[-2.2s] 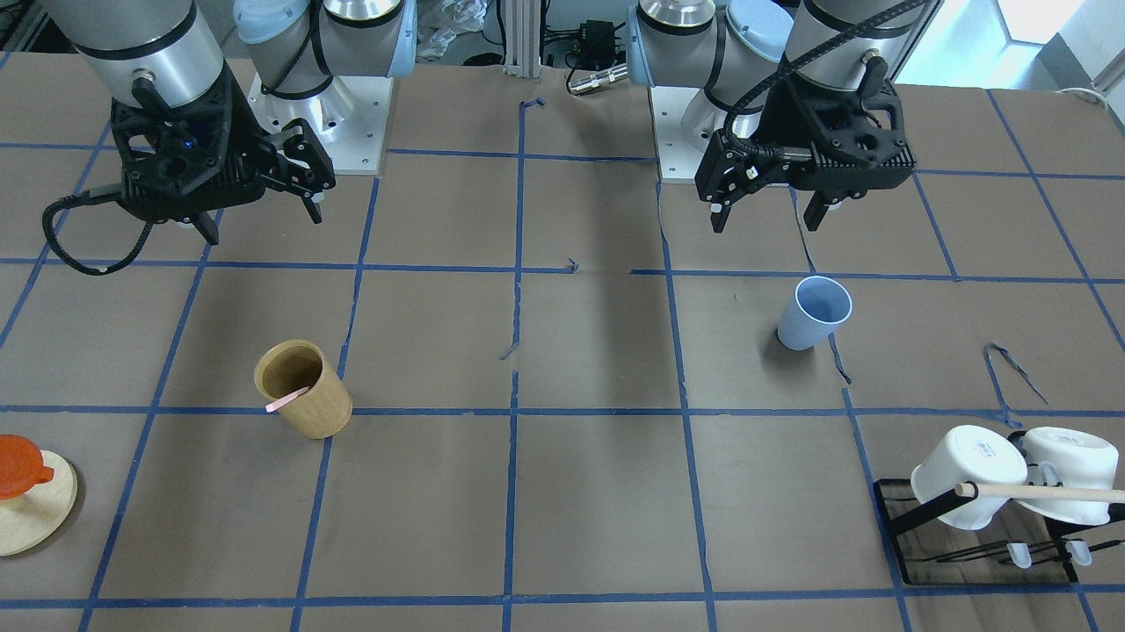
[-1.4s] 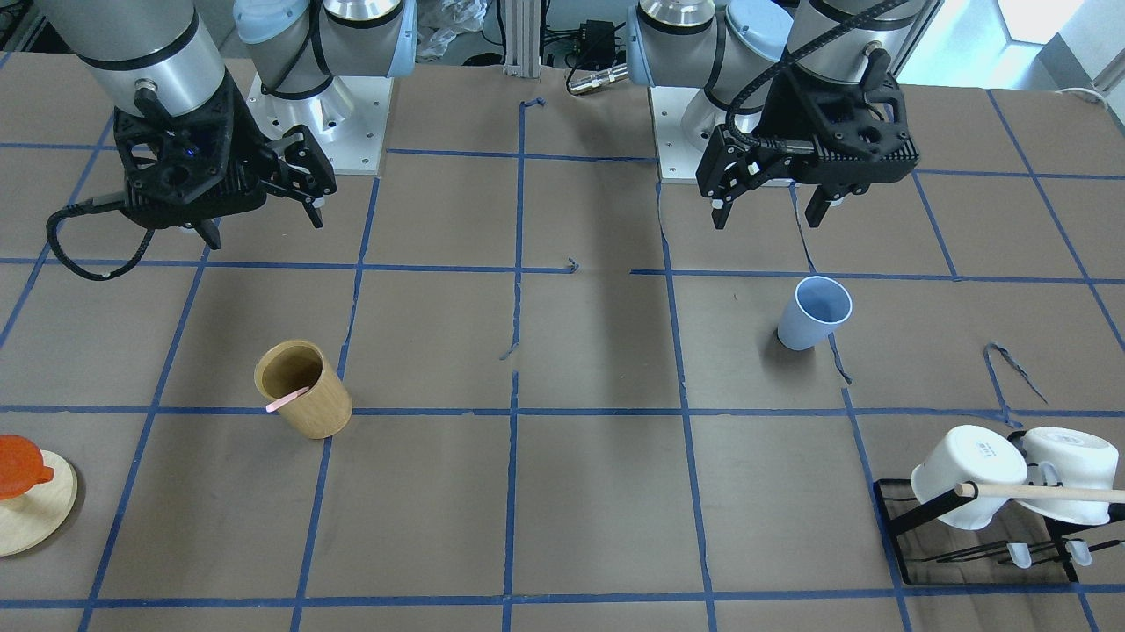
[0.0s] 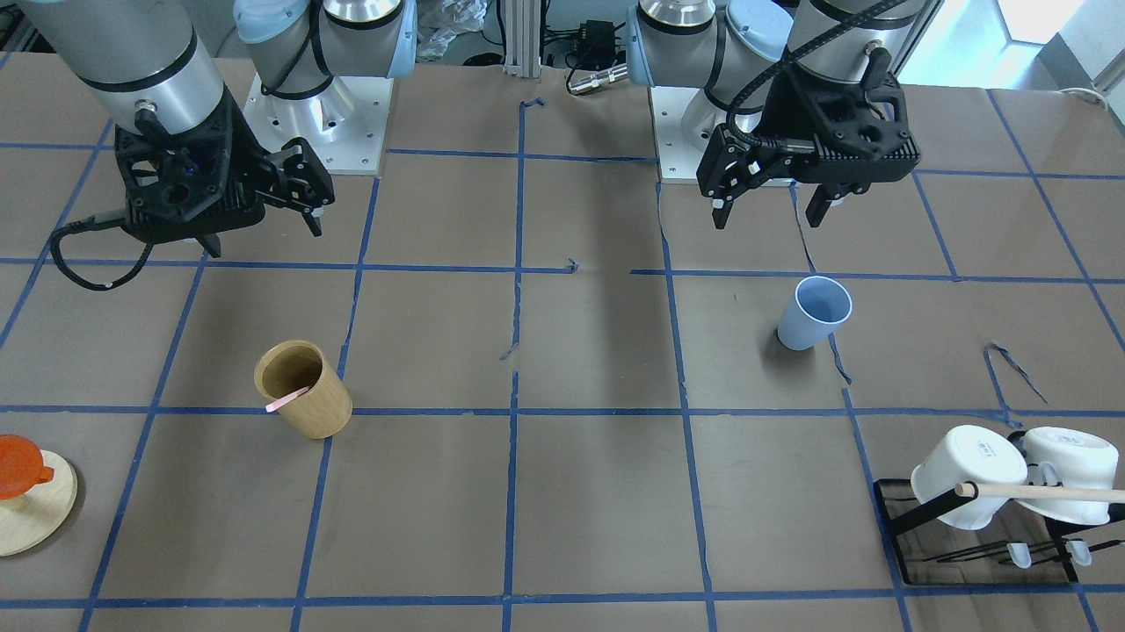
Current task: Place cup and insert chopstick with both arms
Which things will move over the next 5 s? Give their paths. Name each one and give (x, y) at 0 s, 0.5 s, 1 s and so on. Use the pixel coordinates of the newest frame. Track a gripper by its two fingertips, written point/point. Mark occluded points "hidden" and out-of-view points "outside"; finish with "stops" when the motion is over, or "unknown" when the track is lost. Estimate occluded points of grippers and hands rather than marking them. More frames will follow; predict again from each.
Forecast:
light blue cup: (814, 312) (814, 312) (814, 312) (814, 312) (814, 312) (814, 312) (814, 312) (794, 320) (762, 333) (700, 351) (598, 379)
pink chopstick: (290, 399) (290, 399) (290, 399) (290, 399) hidden hidden hidden hidden hidden (291, 379) (279, 349)
robot's left gripper: (805, 221)/(721, 224) (806, 221)/(721, 223) (806, 220)/(721, 223) (806, 236)/(727, 239) (831, 260)/(764, 257) (821, 285)/(762, 281) (819, 289)/(770, 288) (796, 298)/(790, 298) (783, 312)/(780, 312) (679, 327)/(676, 327) (573, 364)/(570, 364)
robot's right gripper: (315, 232)/(224, 251) (315, 234)/(222, 252) (314, 275)/(220, 292) (312, 399)/(220, 416) (318, 413)/(235, 429) (324, 390)/(250, 404) (311, 391)/(267, 399) (299, 390)/(276, 394) (288, 387)/(280, 389) (284, 377)/(278, 378) (264, 328)/(257, 329)

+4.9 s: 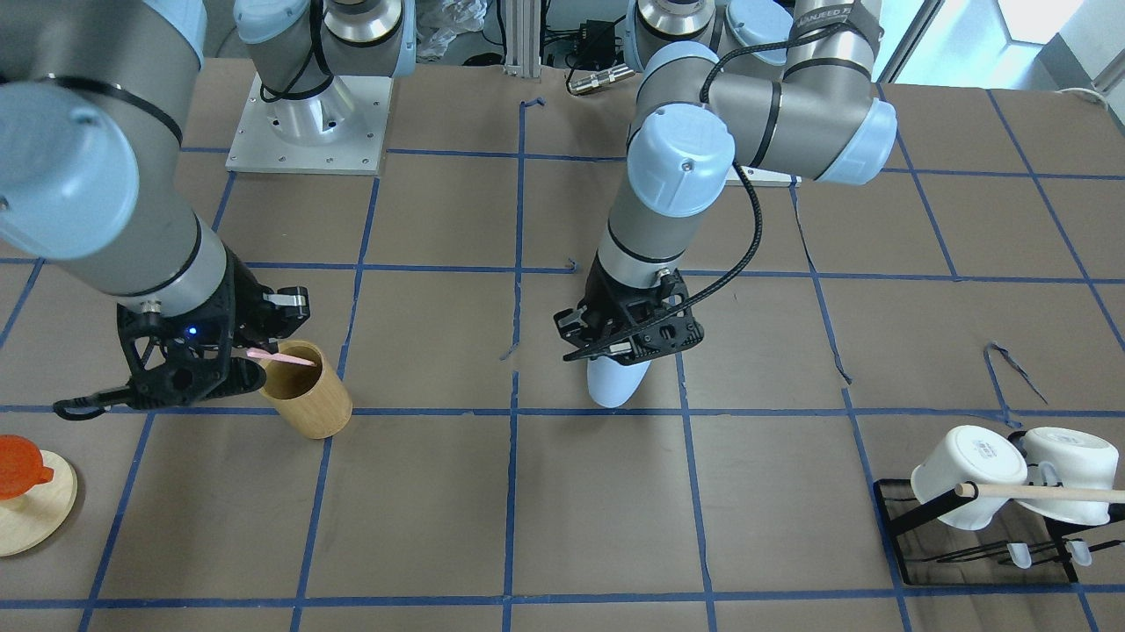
light blue cup: (617, 370) (543, 405) (524, 408) (513, 408) (503, 407) stops
pink chopstick: (283, 358) (267, 323) (278, 327) (292, 335) (311, 343) (373, 347) (415, 355) (450, 366) (485, 377) (500, 384) (498, 397)
robot's left gripper: (597, 351)/(594, 352) (522, 391)/(519, 392) (498, 388)/(488, 390) (534, 381)/(478, 392) (609, 323)/(527, 320) (736, 236)/(652, 225) (795, 235)/(708, 233) (798, 242)/(712, 247) stops
robot's right gripper: (272, 344)/(265, 345) (252, 297)/(244, 298) (257, 301)/(250, 302) (261, 304)/(254, 306) (301, 318)/(294, 320) (363, 318)/(357, 319) (426, 331)/(419, 332) (481, 341)/(474, 341) (493, 354)/(487, 354) (494, 361)/(488, 361) (500, 360)/(486, 362)

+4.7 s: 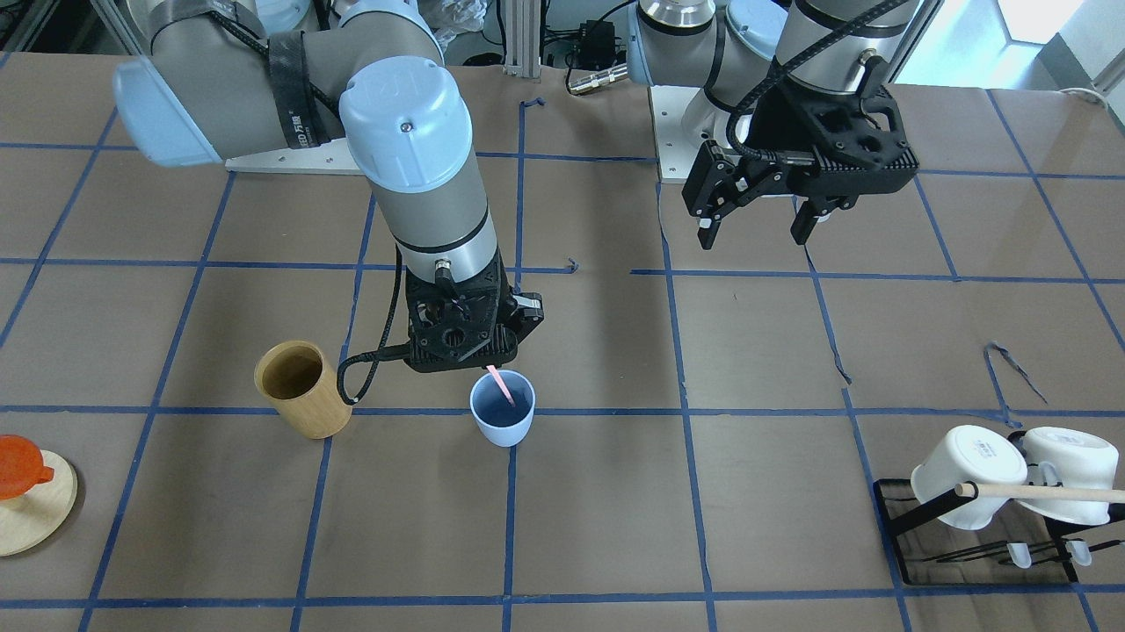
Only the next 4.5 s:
pink chopstick: (501, 386) (495, 407) (489, 427) stops
robot's right gripper: (495, 361)/(489, 362) (505, 358)/(479, 361) (498, 362)/(444, 369) (371, 346)/(295, 358) (285, 276)/(185, 289) (289, 280)/(193, 291) (291, 259)/(195, 264) (287, 233)/(192, 230) (294, 217)/(198, 215) (301, 221)/(207, 219)

